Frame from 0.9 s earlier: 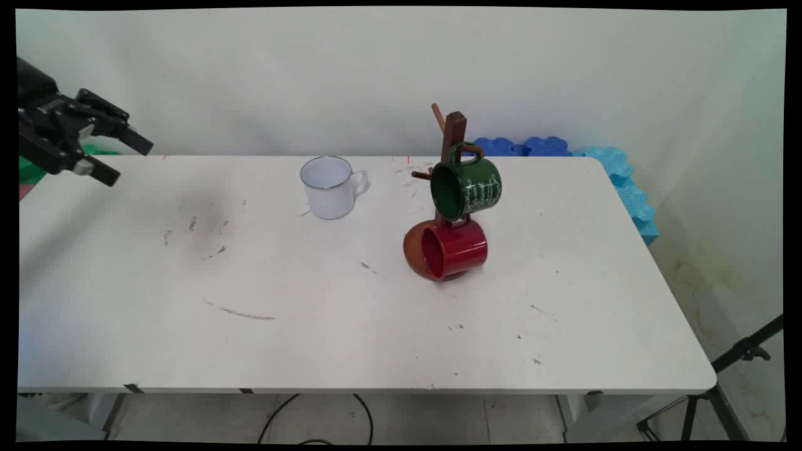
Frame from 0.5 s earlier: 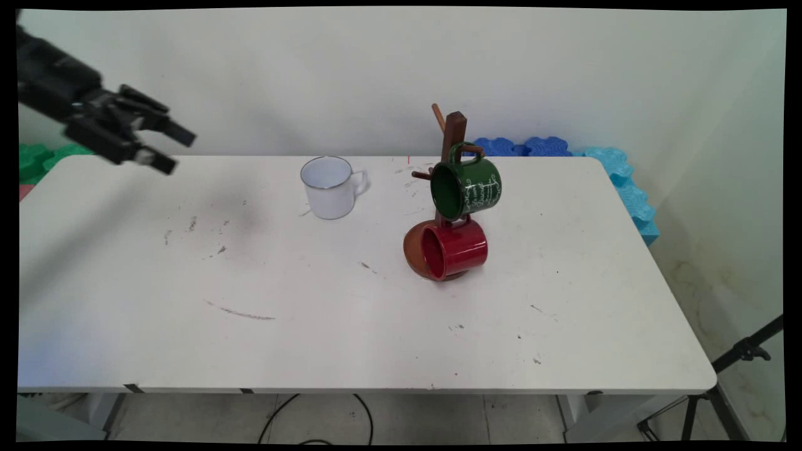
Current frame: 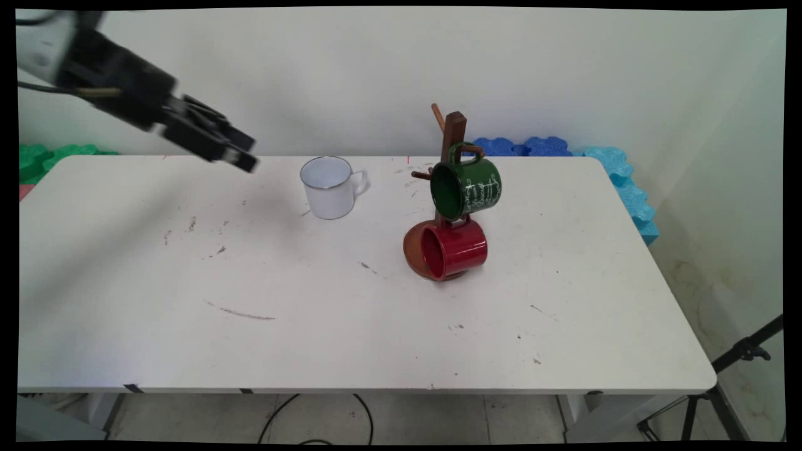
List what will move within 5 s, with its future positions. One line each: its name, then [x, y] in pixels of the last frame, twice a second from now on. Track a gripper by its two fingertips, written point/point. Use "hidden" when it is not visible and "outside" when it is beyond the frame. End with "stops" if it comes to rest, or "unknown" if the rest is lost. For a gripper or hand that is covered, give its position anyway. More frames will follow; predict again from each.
green patterned mug: [466, 185] [466, 185] [466, 185] [466, 185] [466, 185] [468, 185] [476, 184] [481, 181] [487, 177] [487, 176] [459, 179]
robot gripper: [252, 145]/[253, 165] [349, 162]/[361, 172] [411, 178]/[429, 192] [456, 190]/[478, 206] [469, 191]/[494, 208] [481, 192]/[504, 207] [488, 195]/[492, 199] [495, 191]/[499, 194] [501, 188]/[505, 190] [498, 189]/[501, 192] [463, 193]/[465, 197]

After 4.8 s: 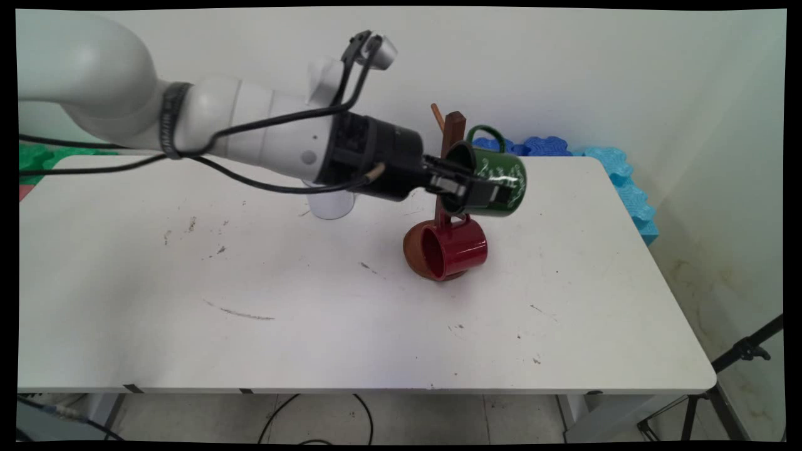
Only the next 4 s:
green patterned mug: [484, 178] [421, 181] [359, 185] [307, 190] [292, 202] [308, 212] [323, 221] [333, 228] [336, 233]
robot gripper: [490, 192]/[493, 195] [422, 196]/[423, 199] [355, 200]/[354, 203] [298, 205]/[295, 209] [283, 215]/[281, 219] [302, 226]/[299, 230] [318, 234]/[315, 237] [330, 238]/[328, 246] [338, 233]/[341, 261]

